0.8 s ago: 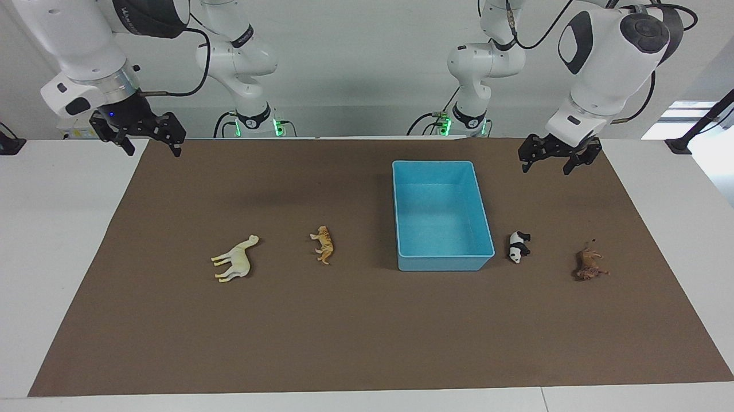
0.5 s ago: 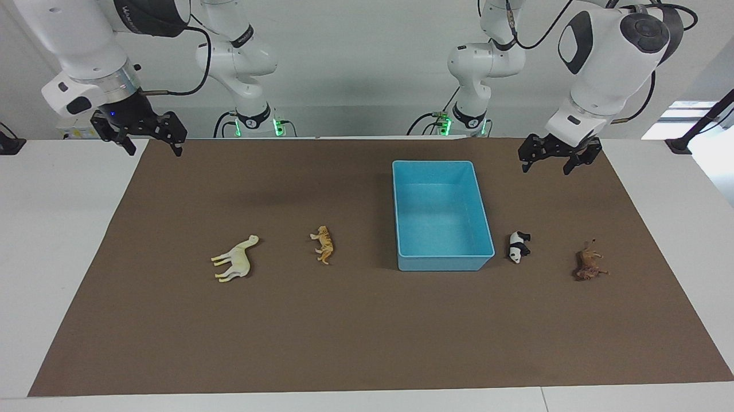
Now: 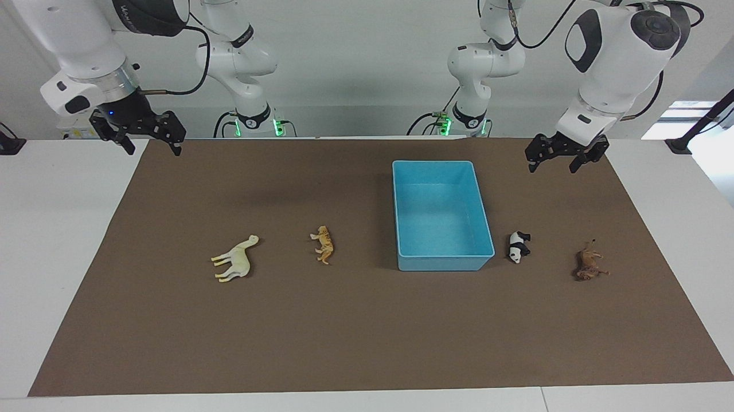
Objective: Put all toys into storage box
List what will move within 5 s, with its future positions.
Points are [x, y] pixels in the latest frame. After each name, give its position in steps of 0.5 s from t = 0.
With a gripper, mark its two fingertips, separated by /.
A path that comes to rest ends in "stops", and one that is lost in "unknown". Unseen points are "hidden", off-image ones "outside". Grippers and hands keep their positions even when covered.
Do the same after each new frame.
cream toy horse: [236, 259] [236, 259] [236, 259] [236, 259] [236, 259] [236, 259] [238, 261] [239, 263] [268, 241] [347, 212] [420, 196]
black and white toy panda: [518, 246] [518, 246] [518, 246] [518, 246] [528, 243] [511, 231] [473, 225] [458, 227] stops
robot's left gripper: [535, 169]/[572, 169] [542, 207]/[577, 205] [519, 236]/[549, 234] [505, 244]/[534, 243] [518, 245]/[530, 244] [523, 228]/[536, 224] [456, 218]/[475, 211] [540, 228]/[572, 221] [592, 253]/[626, 248] [585, 269]/[618, 265] [584, 273]/[615, 269]
robot's right gripper: [133, 152]/[176, 153] [134, 159]/[177, 160] [158, 198]/[199, 198] [209, 240]/[246, 235] [226, 249]/[261, 241] [222, 263]/[255, 255] [227, 272]/[257, 264] [236, 272]/[254, 267] [250, 253]/[269, 248] [378, 205]/[397, 200] [429, 204]/[446, 199]

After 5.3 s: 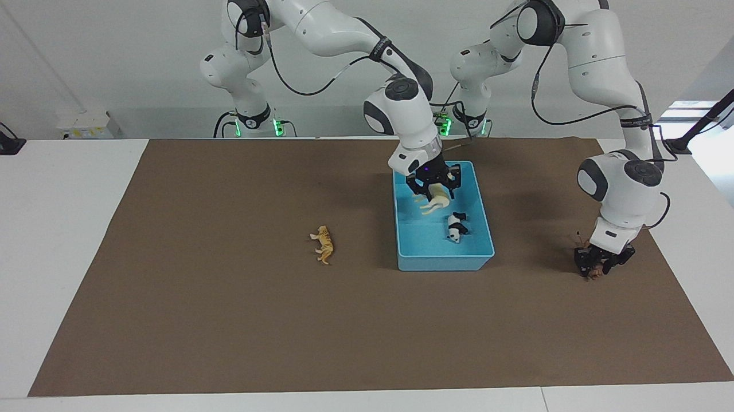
cream toy horse: [435, 196] [430, 213] stops
orange toy tiger: [323, 244] [323, 244] [323, 244] [323, 244] [323, 245] [323, 245] [375, 216] [419, 217] [413, 238] stops
brown toy lion: [592, 263] [581, 255] [533, 229] [471, 209] [435, 214] [425, 215] stops
robot's left gripper: [587, 274]/[606, 272] [583, 270]/[596, 268] [543, 237]/[556, 232] [456, 225]/[466, 219] [470, 207]/[496, 193] [514, 175]/[548, 171] [521, 163]/[557, 161] [531, 163]/[566, 160] [524, 167]/[560, 165] [520, 168]/[556, 167] [525, 172]/[562, 170]
robot's right gripper: [433, 201]/[453, 198] [400, 193]/[435, 195] [326, 238]/[361, 235] [310, 251]/[342, 245] [310, 252]/[335, 247] [315, 251]/[332, 248] [356, 220]/[376, 219] [420, 217]/[440, 214] [403, 201]/[437, 204] [266, 241]/[306, 237] [178, 215]/[219, 211]

